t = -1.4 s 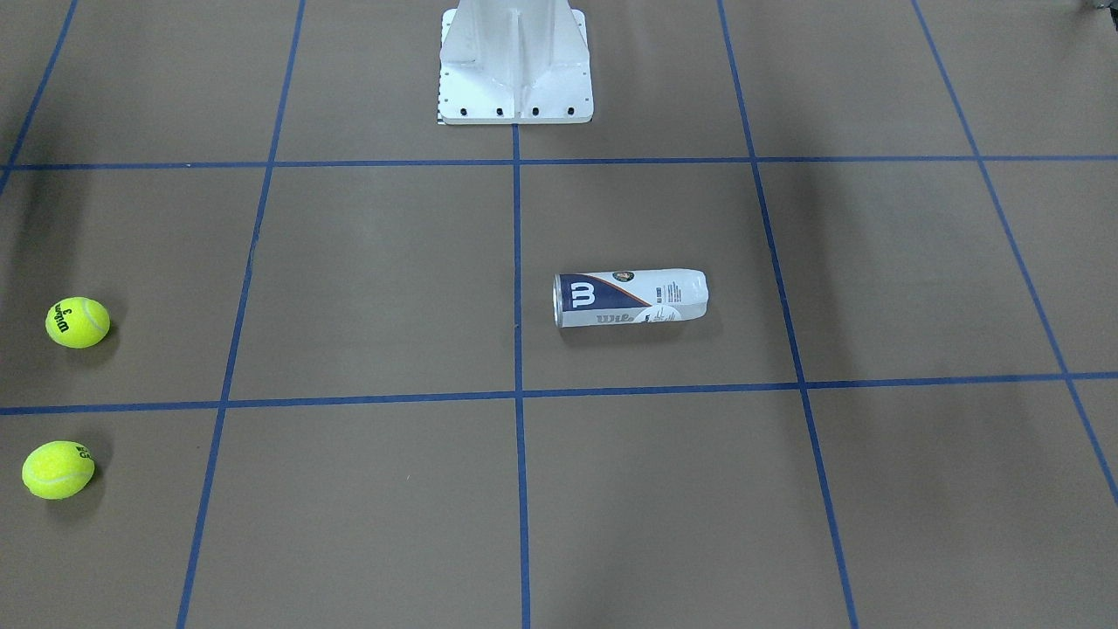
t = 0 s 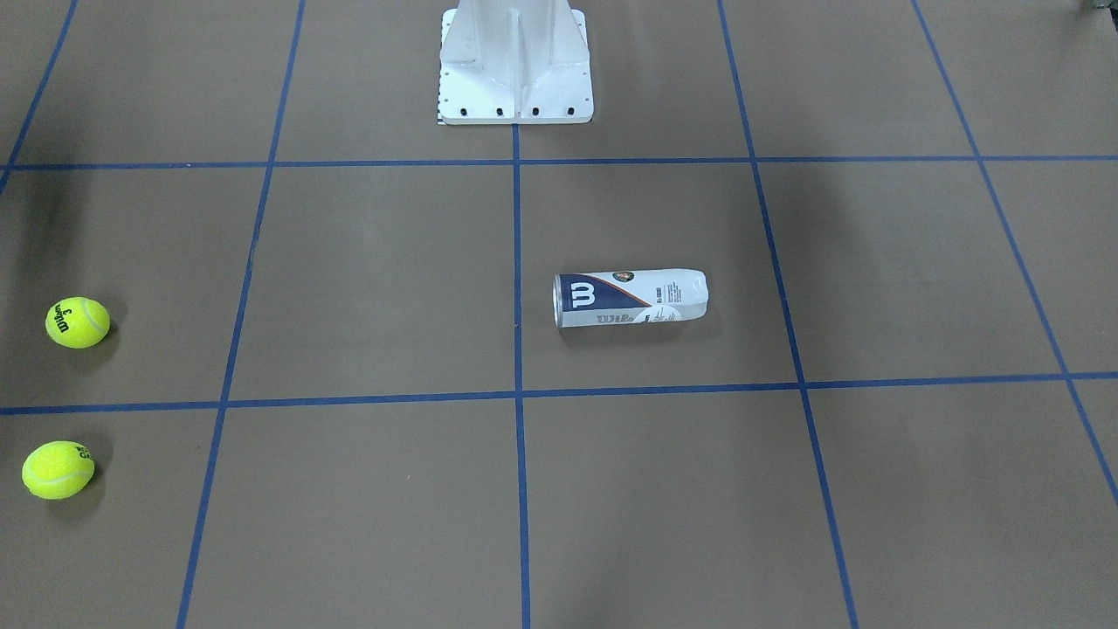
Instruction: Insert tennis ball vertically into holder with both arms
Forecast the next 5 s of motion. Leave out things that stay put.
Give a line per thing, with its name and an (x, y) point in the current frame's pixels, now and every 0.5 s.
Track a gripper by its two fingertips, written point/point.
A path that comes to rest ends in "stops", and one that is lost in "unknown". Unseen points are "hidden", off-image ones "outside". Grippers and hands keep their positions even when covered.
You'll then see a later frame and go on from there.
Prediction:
robot's left gripper: outside outside (977, 402)/(897, 352) (730, 378)/(683, 325) (631, 341)/(609, 285) (585, 336)/(575, 280) stops

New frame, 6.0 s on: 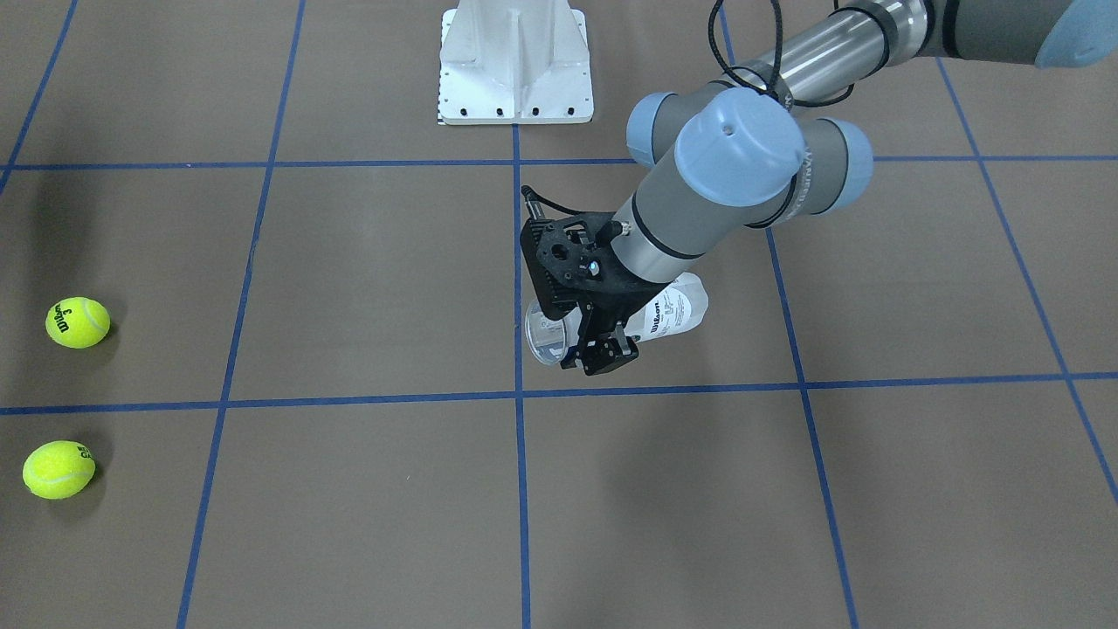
white and blue tennis ball can: (618, 318) (576, 318) (537, 302) (498, 285) (510, 294) (526, 307) stops
robot's left gripper: (568, 362)/(552, 310) (534, 361)/(514, 303) (494, 348)/(471, 290) (484, 304)/(453, 249) (529, 321)/(496, 270) (539, 337)/(505, 288) stops
robot's right gripper: outside outside outside outside outside outside (36, 347)/outside (65, 332)/outside (86, 325)/(15, 330) (105, 322)/(36, 328) (105, 320)/(43, 325)

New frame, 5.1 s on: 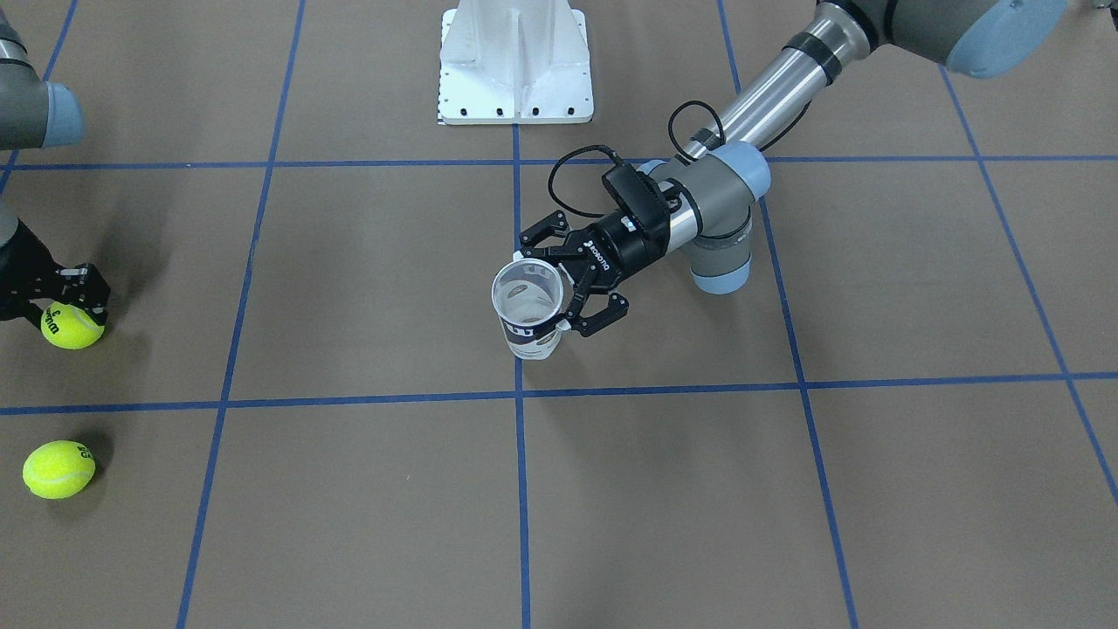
yellow tennis ball: (73, 323) (93, 336) (132, 340) (184, 338) (274, 318) (405, 276) (497, 251) (504, 249) hidden hidden hidden
robot's left gripper: (532, 333)/(499, 284) (529, 326)/(497, 277) (522, 317)/(493, 270) (517, 311)/(491, 265) stops
robot's right gripper: (104, 320)/(46, 325) (126, 329)/(78, 335) (137, 351)/(87, 360) (188, 346)/(131, 354) (317, 317)/(259, 321) (454, 258)/(394, 261) (531, 253)/(474, 253) (539, 250)/(483, 247) (543, 239)/(467, 236) (527, 243)/(447, 240) (331, 334)/(238, 346)

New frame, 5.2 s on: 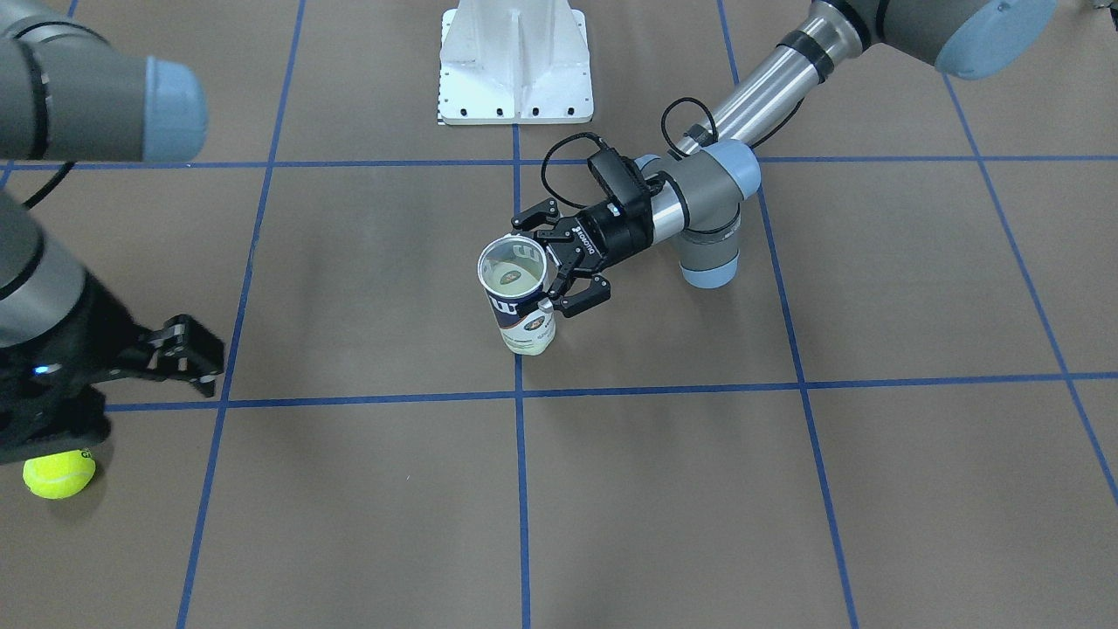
robot's left gripper: (515, 310)/(488, 264) (515, 310)/(489, 264) (515, 310)/(489, 264) (515, 310)/(488, 264) (515, 310)/(488, 264) (520, 313)/(491, 261) (528, 313)/(494, 257) (528, 298)/(493, 240) (539, 300)/(502, 238) (590, 320)/(547, 256) (624, 342)/(577, 278)
robot's right gripper: (217, 390)/(116, 409) (27, 515)/outside (19, 533)/outside (85, 481)/(3, 499) (93, 466)/(12, 483) (96, 463)/(15, 480) (97, 463)/(16, 481) (99, 461)/(19, 479) (98, 460)/(17, 477) (97, 455)/(25, 470) (100, 457)/(45, 470)

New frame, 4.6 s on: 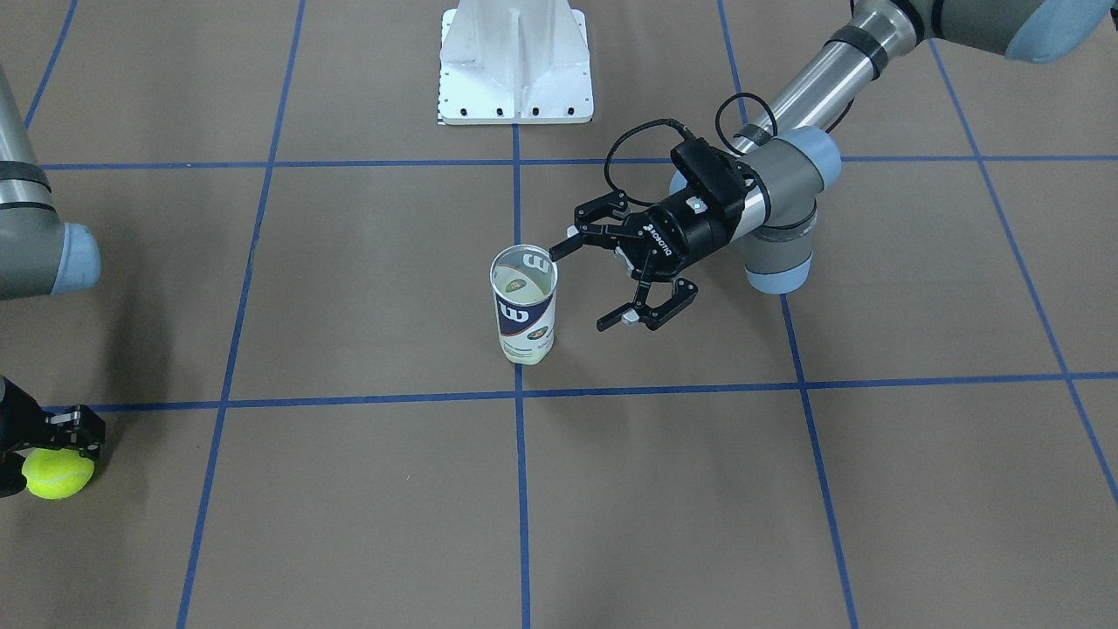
yellow tennis ball: (58, 470) (79, 476) (142, 440) (234, 376) (324, 323) (412, 291) (500, 259) (519, 271) (522, 293) (525, 302) (527, 302)
robot's left gripper: (596, 323)/(552, 259) (638, 355)/(590, 289) (699, 381)/(645, 318) (729, 386)/(670, 327) (738, 389)/(679, 333) (741, 390)/(683, 336) (731, 390)/(673, 335) (728, 390)/(670, 334) (728, 390)/(670, 334) (727, 388)/(669, 332) (748, 391)/(685, 344)
robot's right gripper: (97, 453)/(28, 468) (108, 459)/(52, 473) (154, 453)/(99, 464) (236, 380)/(178, 387) (378, 305)/(319, 306) (483, 255)/(424, 254) (539, 249)/(484, 246) (549, 251)/(495, 247) (563, 247)/(484, 241) (556, 250)/(477, 246) (455, 312)/(367, 313)

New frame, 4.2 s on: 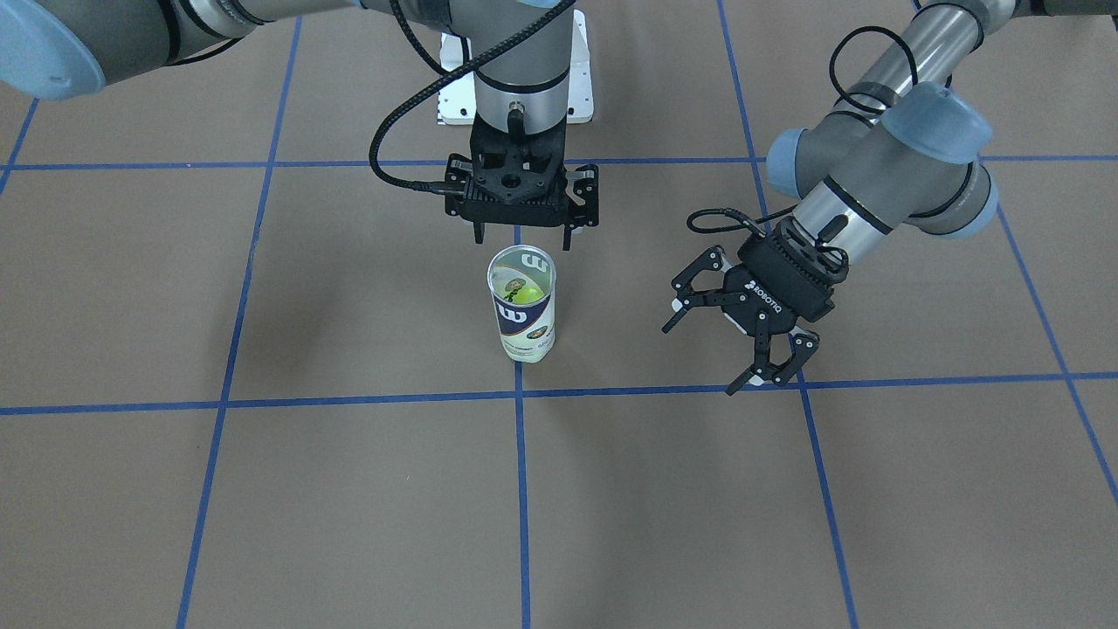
robot's left gripper: (727, 389)/(669, 333) (730, 385)/(670, 331) (802, 410)/(732, 370) (1000, 436)/(913, 406) outside/(1101, 379) outside outside outside outside stops
robot's right gripper: (563, 247)/(484, 241) (531, 268)/(449, 265) (359, 357)/(267, 363) (119, 442)/(18, 456) outside outside outside outside outside outside outside

